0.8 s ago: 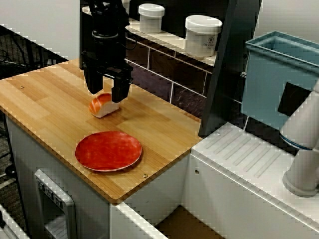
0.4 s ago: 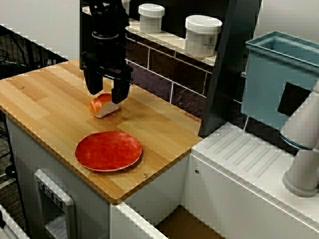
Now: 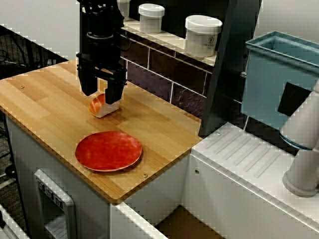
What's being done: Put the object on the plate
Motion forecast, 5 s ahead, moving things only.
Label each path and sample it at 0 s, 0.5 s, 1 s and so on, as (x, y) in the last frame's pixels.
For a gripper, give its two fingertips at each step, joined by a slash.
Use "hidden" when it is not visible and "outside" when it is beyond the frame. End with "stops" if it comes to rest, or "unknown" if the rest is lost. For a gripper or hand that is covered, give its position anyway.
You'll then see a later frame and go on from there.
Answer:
salmon sushi toy: (104, 105) (104, 105) (105, 106) (107, 104) (107, 92) (106, 66) (107, 51) (92, 62) (104, 111) (112, 141) (111, 143)
black gripper: (88, 94)/(112, 103) (90, 102)/(114, 112) (93, 109)/(114, 118) (96, 109)/(115, 117) (96, 97)/(115, 104) (96, 74)/(115, 78) (97, 59)/(117, 62) (82, 69)/(103, 76) (93, 116)/(114, 127) (102, 144)/(122, 158) (100, 145)/(119, 160)

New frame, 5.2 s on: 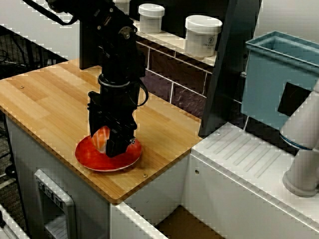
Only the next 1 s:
salmon sushi toy: (107, 138) (107, 145) (107, 152)
black gripper: (96, 141)/(115, 155) (96, 145)/(117, 160) (96, 149)/(120, 165)

